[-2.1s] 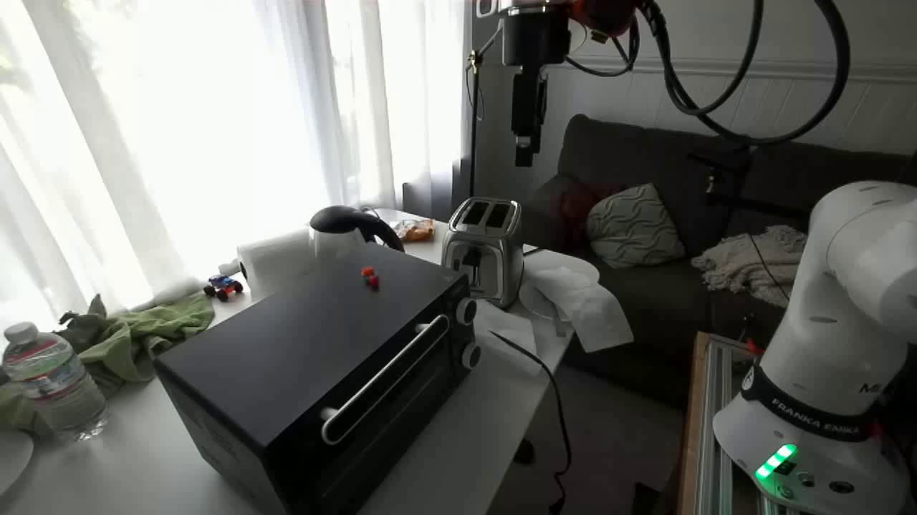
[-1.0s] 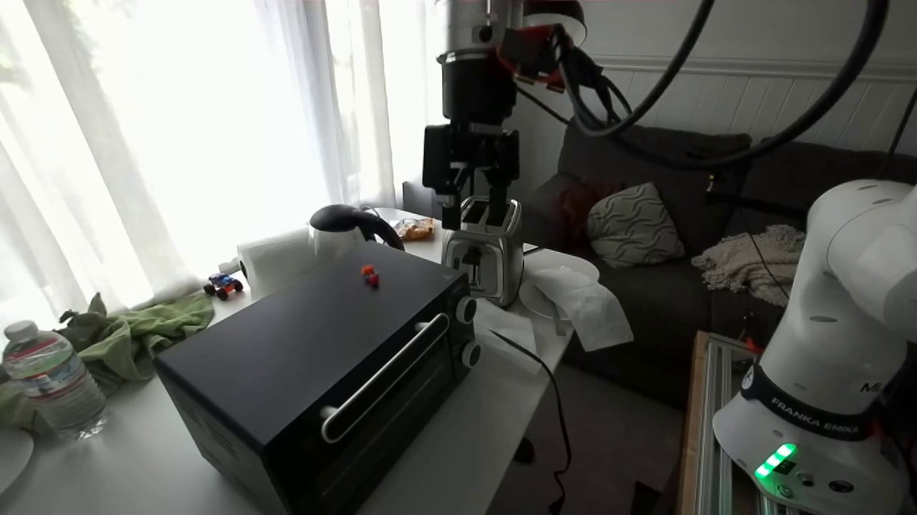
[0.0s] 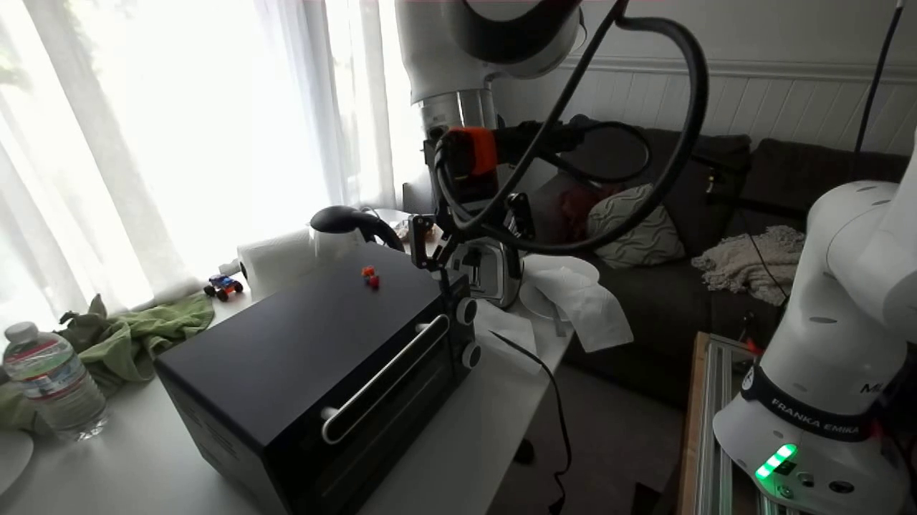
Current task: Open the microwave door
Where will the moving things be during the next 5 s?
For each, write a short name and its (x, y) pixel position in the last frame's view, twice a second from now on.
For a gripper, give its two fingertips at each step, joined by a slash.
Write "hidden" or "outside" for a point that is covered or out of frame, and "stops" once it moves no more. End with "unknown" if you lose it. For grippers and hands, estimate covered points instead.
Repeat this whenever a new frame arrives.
gripper: (513, 277)/(450, 295) (518, 275)/(461, 299) (509, 282)/(452, 305) (489, 294)/(433, 315) (488, 296)/(434, 319) (515, 300)/(468, 333) (557, 304)/(520, 349) (521, 301)/(478, 339) (476, 290)/(426, 316) stops

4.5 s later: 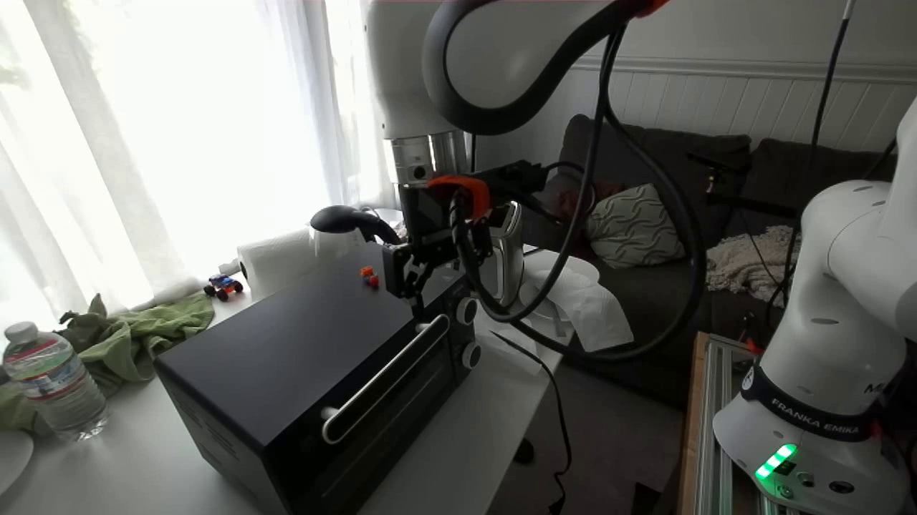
black oven door with silver handle: (387, 405) (390, 406) (394, 409) (409, 419) (424, 433) (430, 440) stops
gripper: (473, 289)/(422, 315) (472, 292)/(423, 319) (482, 297)/(437, 328) (501, 303)/(463, 340) (521, 315)/(491, 359) (526, 319)/(499, 365) (547, 316)/(534, 365) (551, 310)/(545, 357) (538, 306)/(533, 350) (487, 300)/(465, 339) (477, 312)/(452, 352)

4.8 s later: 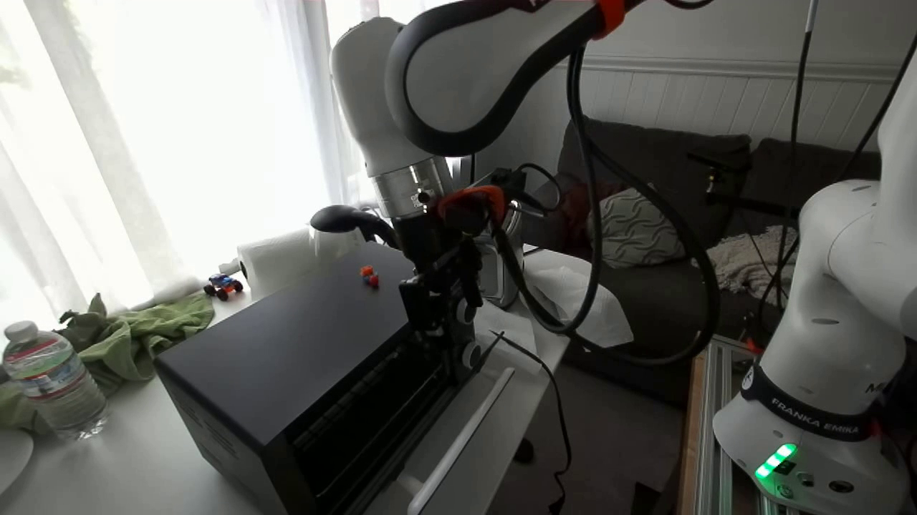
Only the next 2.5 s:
black oven door with silver handle: (428, 438) (434, 444) (440, 450) (448, 460) (457, 472) (461, 479)
gripper: (475, 305)/(448, 344) (491, 315)/(471, 358) (511, 314)/(500, 360) (520, 310)/(514, 356) (504, 316)/(498, 363) (495, 284)/(485, 328)

